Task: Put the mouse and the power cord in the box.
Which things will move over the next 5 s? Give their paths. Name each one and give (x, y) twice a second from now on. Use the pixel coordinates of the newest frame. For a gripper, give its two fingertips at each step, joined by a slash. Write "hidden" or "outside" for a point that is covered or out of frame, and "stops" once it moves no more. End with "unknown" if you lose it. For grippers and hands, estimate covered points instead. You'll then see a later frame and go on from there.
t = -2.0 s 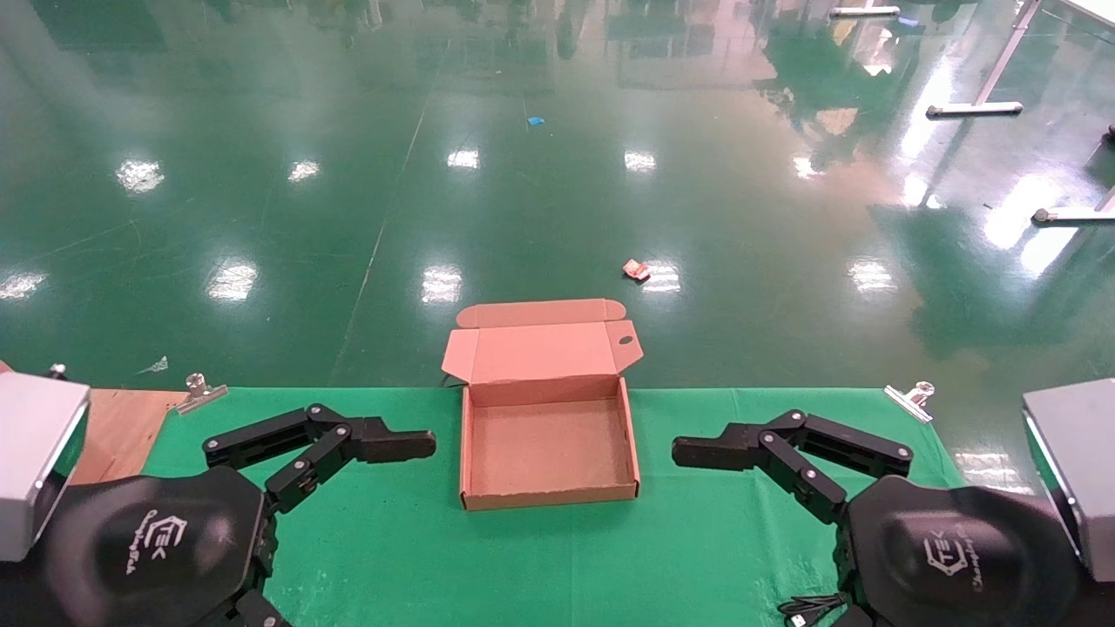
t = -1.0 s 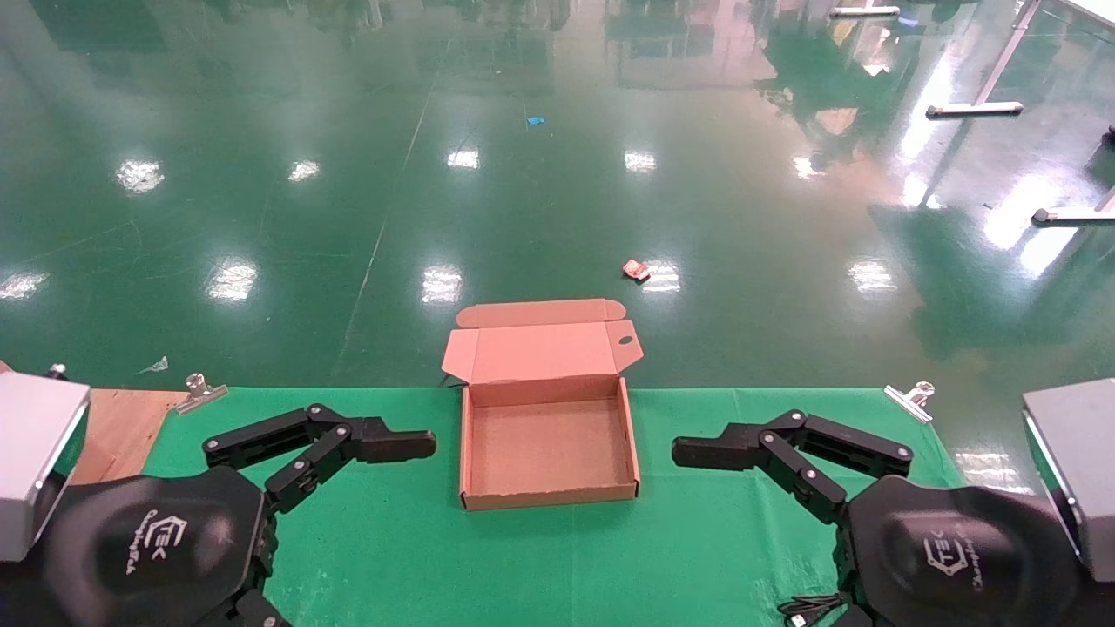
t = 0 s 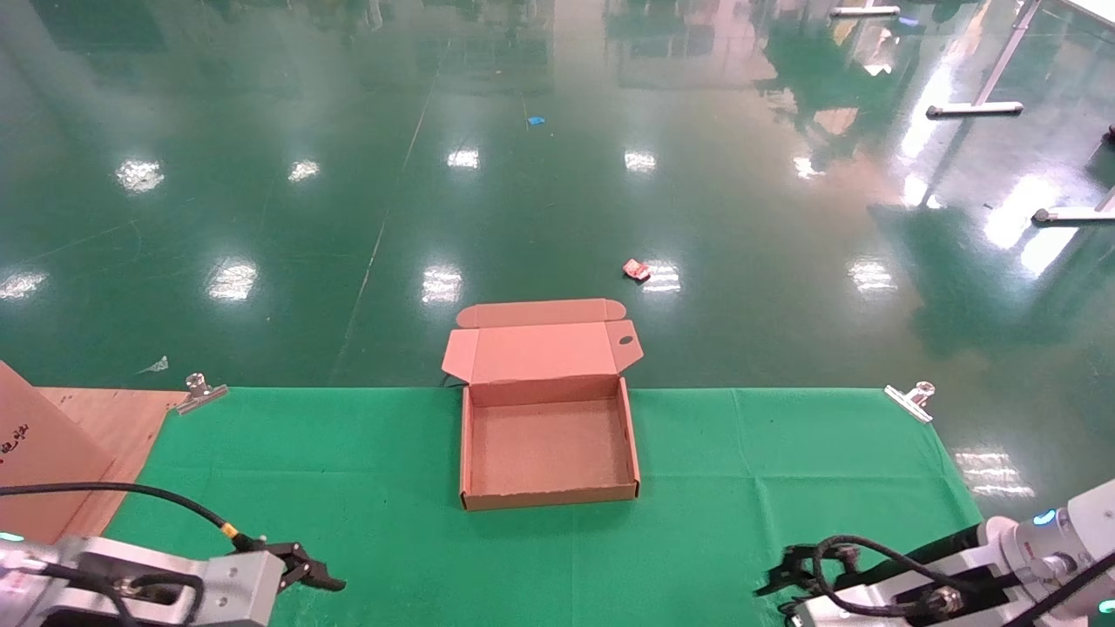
black wired mouse: hidden hidden hidden (955, 623) (955, 623) (955, 623) (954, 623) (940, 618) (831, 522) (721, 397) (722, 392)
black bundled power cord: hidden hidden hidden hidden hidden hidden hidden hidden (340, 518) (433, 365) (509, 326)
robot's left gripper: outside/(342, 590) outside/(297, 600) outside/(288, 597) outside/(289, 594) outside/(289, 605) outside/(292, 622) outside outside (314, 522)/(320, 509) (416, 354)/(422, 339) (470, 328)/(475, 314)
robot's right gripper: outside/(760, 611) outside/(796, 586) outside/(802, 579) outside/(801, 580) outside/(807, 576) outside/(808, 585) outside/(815, 603) (817, 614)/(813, 606) (785, 496)/(783, 491) (737, 352)/(734, 348) (714, 332)/(711, 328)

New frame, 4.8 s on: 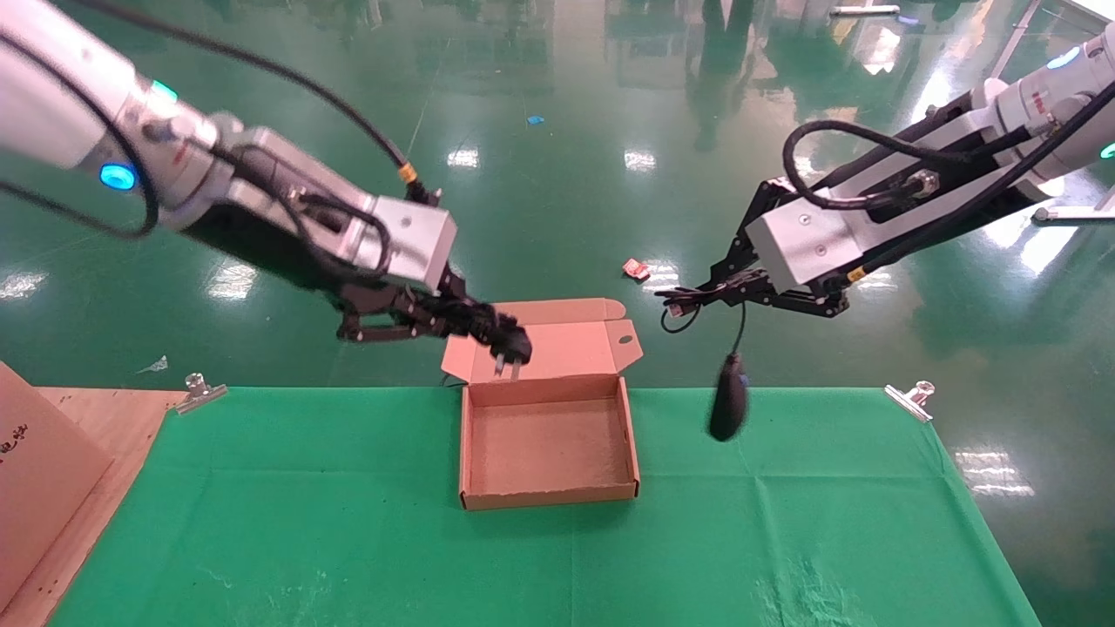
black wired mouse: (723, 387) (720, 399) (746, 434) (773, 468) (737, 474) (672, 429) (564, 432) (521, 452) stops
black bundled power cord: (483, 327) (549, 324) (571, 364) (592, 404) (589, 411) (590, 414) (592, 415) hidden hidden (591, 418) (591, 418)
robot's left gripper: (450, 334)/(456, 319) (520, 302)/(523, 289) (563, 344)/(563, 333) (575, 388)/(574, 376) (577, 393)/(576, 377) (560, 390)/(550, 352) (452, 402)/(430, 330) (359, 422)/(332, 340) (351, 425)/(323, 343) (359, 427)/(331, 344) (388, 444)/(361, 352)
robot's right gripper: (717, 328)/(715, 323) (724, 355)/(722, 350) (755, 401)/(753, 396) (765, 413)/(763, 409) (747, 422)/(745, 418) (676, 391)/(674, 387) (551, 372)/(549, 368) (507, 399)/(506, 396) (539, 417)/(537, 412) (537, 437)/(533, 420) (523, 492)/(525, 444)

